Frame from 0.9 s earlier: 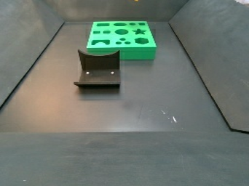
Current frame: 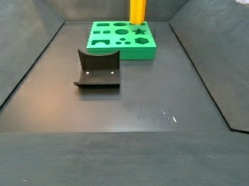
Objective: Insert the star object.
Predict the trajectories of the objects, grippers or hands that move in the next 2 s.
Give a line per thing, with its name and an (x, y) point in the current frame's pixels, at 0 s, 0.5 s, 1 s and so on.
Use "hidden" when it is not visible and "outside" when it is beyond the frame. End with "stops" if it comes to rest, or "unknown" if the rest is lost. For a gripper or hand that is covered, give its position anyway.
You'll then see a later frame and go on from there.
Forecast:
yellow star peg: (138, 10) (139, 13) (140, 16) (140, 16) (139, 18)

